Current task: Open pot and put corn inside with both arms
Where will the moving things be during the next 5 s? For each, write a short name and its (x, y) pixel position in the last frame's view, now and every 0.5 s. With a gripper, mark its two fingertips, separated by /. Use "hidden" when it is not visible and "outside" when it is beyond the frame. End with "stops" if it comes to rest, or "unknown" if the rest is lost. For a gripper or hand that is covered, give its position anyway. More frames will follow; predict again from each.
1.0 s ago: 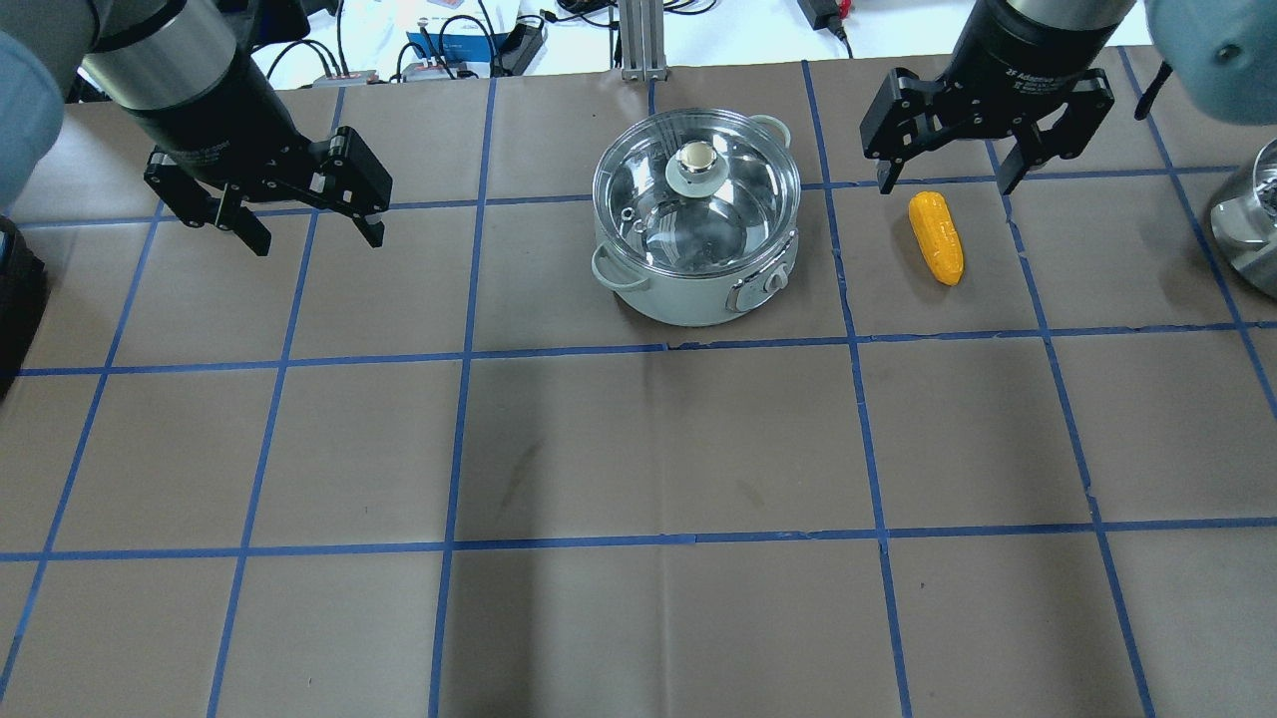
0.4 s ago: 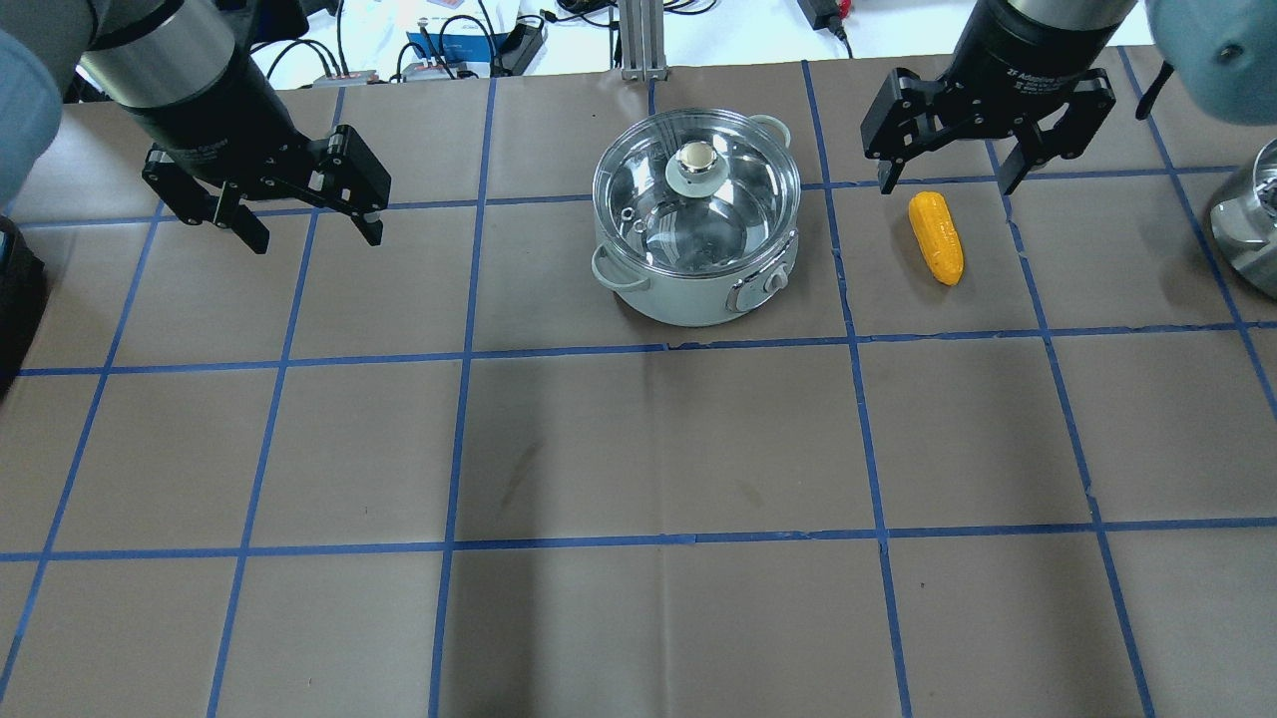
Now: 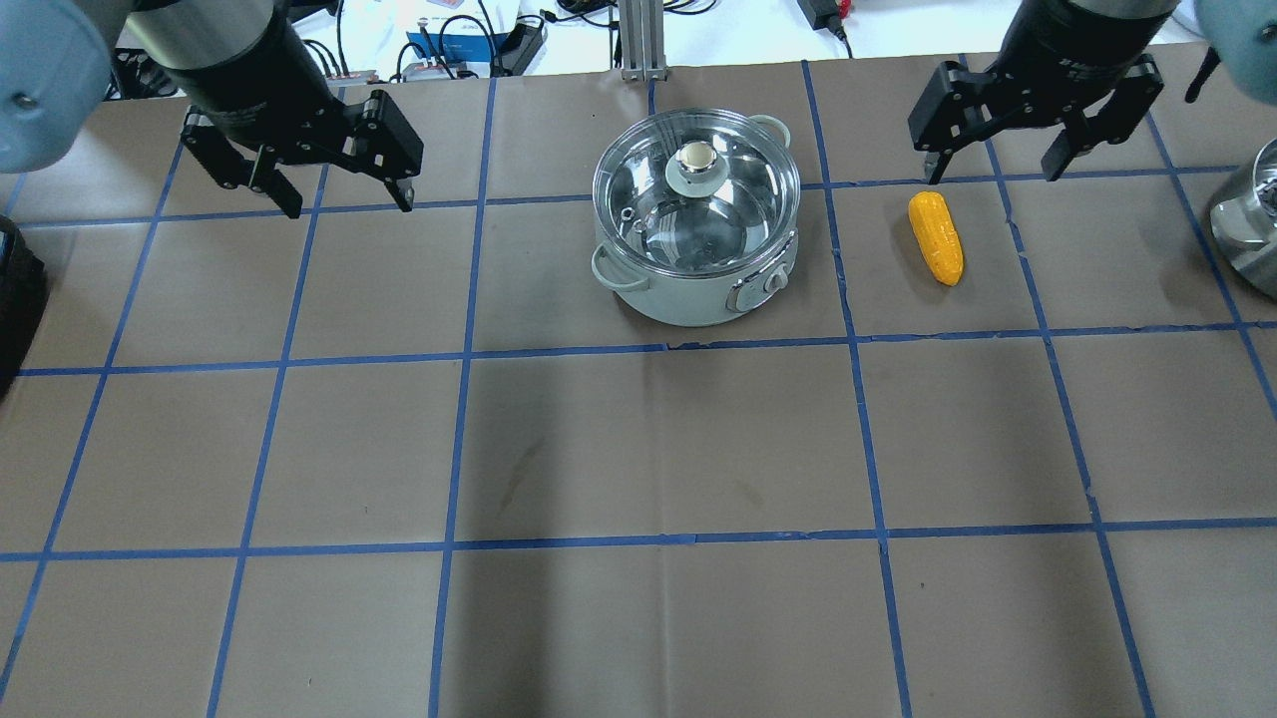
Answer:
glass pot lid: (696, 189) (696, 189) (696, 189) (696, 189) (696, 189) (676, 175) (657, 160) (490, 156) (401, 213) (372, 244) (379, 258)
yellow corn cob: (936, 237) (936, 237) (936, 237) (936, 237) (936, 237) (944, 220) (952, 203) (823, 193) (717, 220) (686, 227) (686, 227)
robot's left gripper: (306, 213)/(407, 206) (506, 152)/(597, 149) (632, 133)/(712, 127) (656, 154)/(732, 147) (655, 166)/(727, 160) (672, 159)/(713, 156) (632, 125)/(676, 122) (401, 114)/(444, 111) (353, 188)/(389, 186) (346, 223)/(379, 221) (328, 221)/(391, 218)
robot's right gripper: (933, 174)/(1041, 171) (949, 160)/(1037, 161) (913, 200)/(982, 191) (904, 229)/(963, 213) (919, 234)/(946, 228) (950, 212)/(980, 207) (926, 191)/(958, 187) (769, 169)/(800, 169) (678, 214)/(707, 213) (672, 232)/(699, 230) (668, 220)/(734, 215)

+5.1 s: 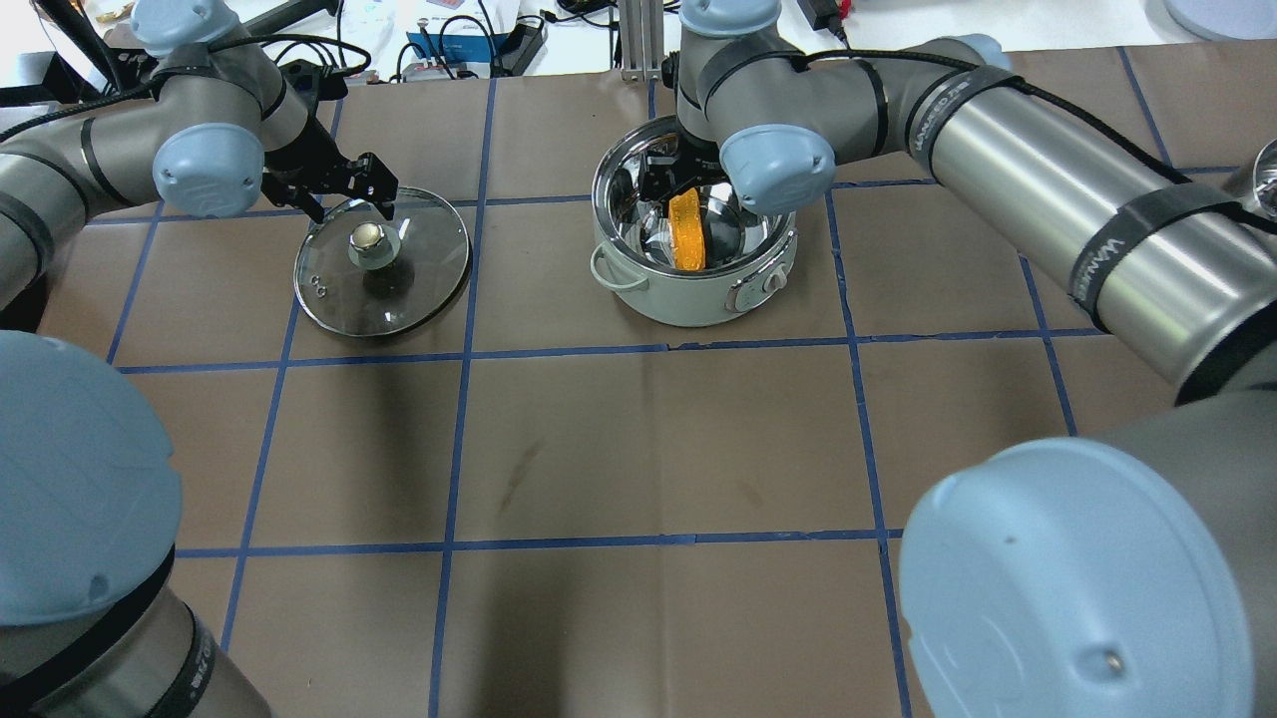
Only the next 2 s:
robot's left gripper: (325, 218)/(389, 214) (312, 200)/(389, 196) (347, 172)/(442, 179) (347, 178)/(444, 186) (315, 188)/(413, 189)
robot's right gripper: (672, 210)/(743, 204) (712, 164)/(798, 159) (838, 179)/(944, 175) (875, 216)/(986, 212) (881, 218)/(993, 212)

